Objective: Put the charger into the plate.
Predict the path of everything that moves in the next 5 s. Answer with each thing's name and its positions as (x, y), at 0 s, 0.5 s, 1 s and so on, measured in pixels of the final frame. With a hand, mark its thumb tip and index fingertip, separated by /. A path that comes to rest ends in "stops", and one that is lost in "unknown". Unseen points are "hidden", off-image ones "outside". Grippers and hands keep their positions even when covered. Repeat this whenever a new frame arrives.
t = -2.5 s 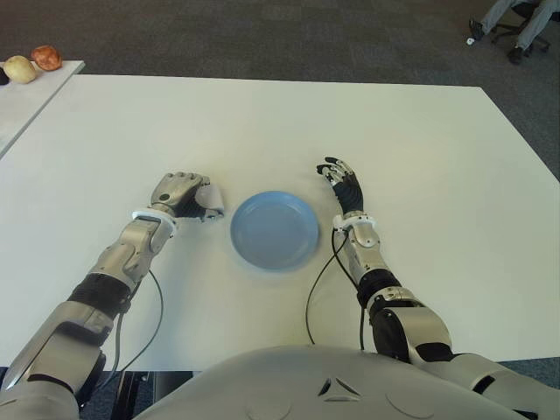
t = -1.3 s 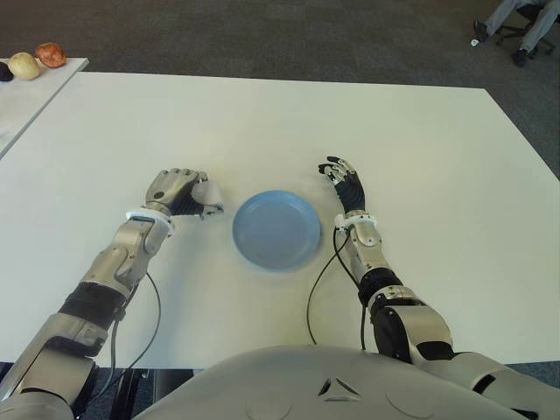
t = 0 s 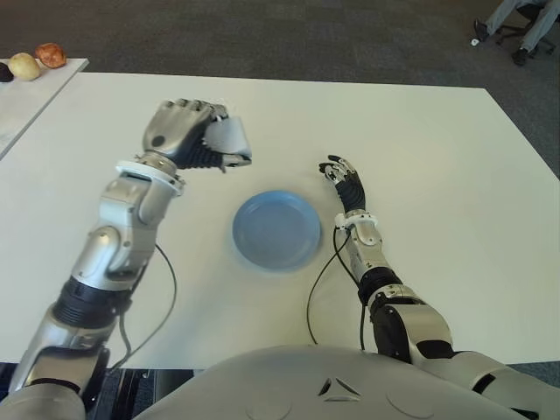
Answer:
white square charger: (226, 139) (250, 162) (274, 185) (287, 201) (285, 209) (282, 216) (274, 225) (272, 228) (274, 229) stops
left robot hand: (250, 161)/(225, 115) (272, 183)/(250, 140) (295, 204)/(275, 165) (307, 220)/(289, 183) (303, 226)/(286, 191) (300, 233)/(284, 198) (291, 242)/(288, 197) (289, 245)/(290, 196) (290, 246)/(286, 204) stops
right robot hand: (326, 168)/(328, 157) (326, 168)/(330, 155) (326, 169)/(332, 153) (327, 169)/(334, 152) stops

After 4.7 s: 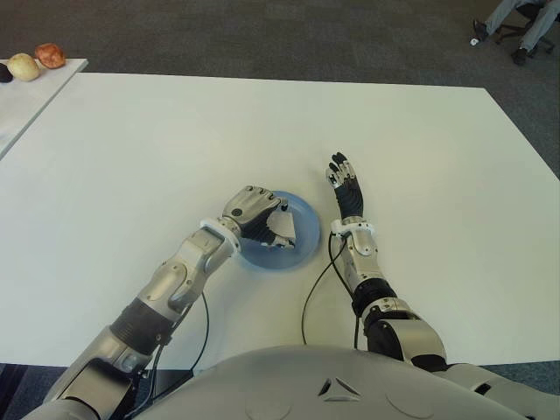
white square charger: (277, 228) (278, 228) (279, 228) (276, 230) (273, 237) stops
left robot hand: (294, 246)/(284, 208) (294, 245)/(285, 208) (295, 244)/(286, 207) (291, 247)/(291, 200) (295, 249)/(295, 198) (298, 249)/(295, 200) (297, 249)/(294, 201) (290, 239)/(284, 192) (257, 194)/(239, 144) (224, 148)/(194, 96) (208, 154)/(178, 118)

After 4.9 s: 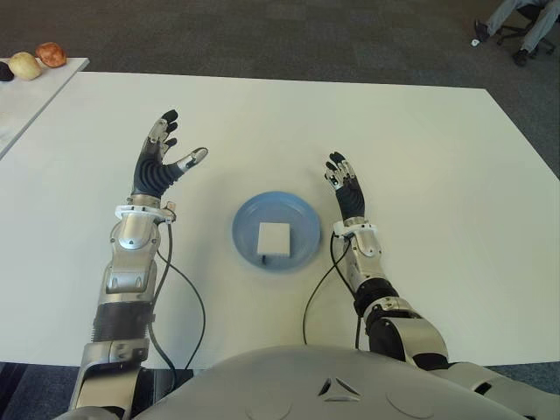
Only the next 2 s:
left robot hand: (207, 150)/(176, 112) (212, 166)/(188, 141) (209, 176)/(190, 155) (212, 182)/(192, 160) (213, 184)/(192, 161)

